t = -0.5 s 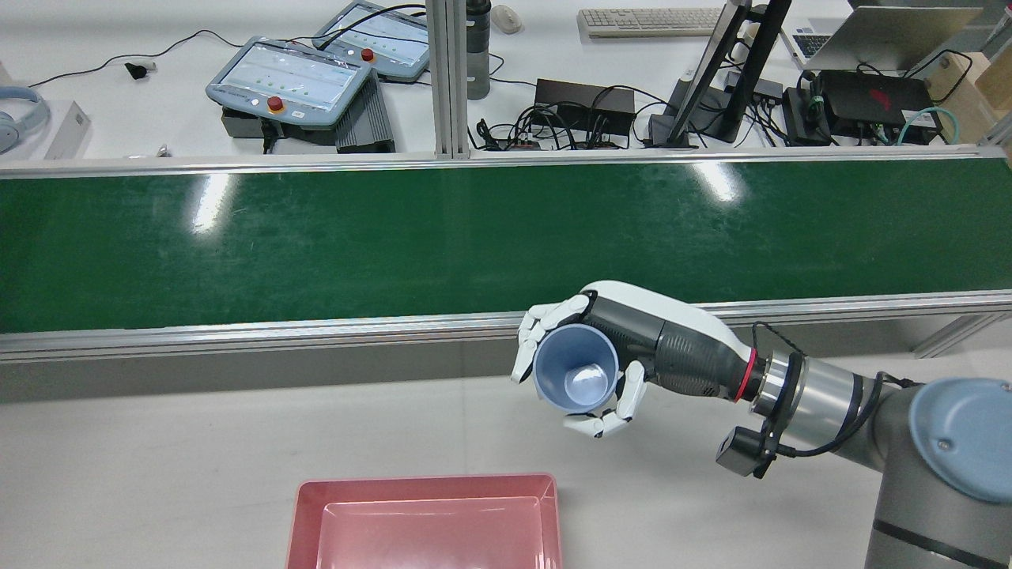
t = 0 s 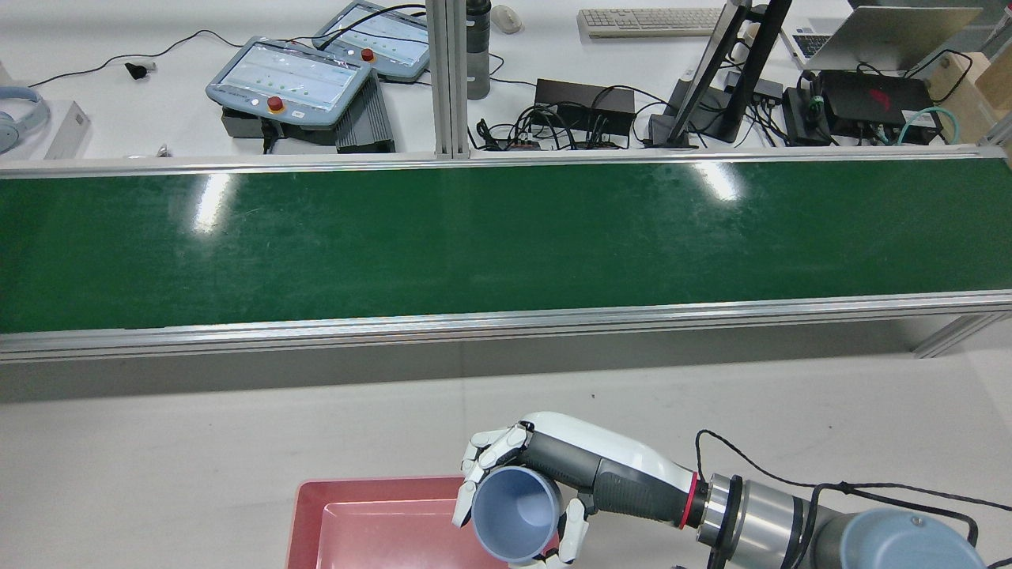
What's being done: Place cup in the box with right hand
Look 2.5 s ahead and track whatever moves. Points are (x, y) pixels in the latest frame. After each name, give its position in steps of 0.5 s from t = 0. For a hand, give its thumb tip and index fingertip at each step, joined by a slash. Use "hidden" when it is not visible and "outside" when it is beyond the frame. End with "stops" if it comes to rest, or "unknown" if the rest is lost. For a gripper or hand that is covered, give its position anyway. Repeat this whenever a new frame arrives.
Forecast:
blue cup: (517, 514) (516, 549) (511, 556) hidden hidden hidden
white and grey robot hand: (516, 567)/(457, 523) (518, 567)/(451, 554) (547, 546)/(436, 476) (635, 405)/(543, 338) (723, 264)/(650, 200) (775, 180)/(713, 119)

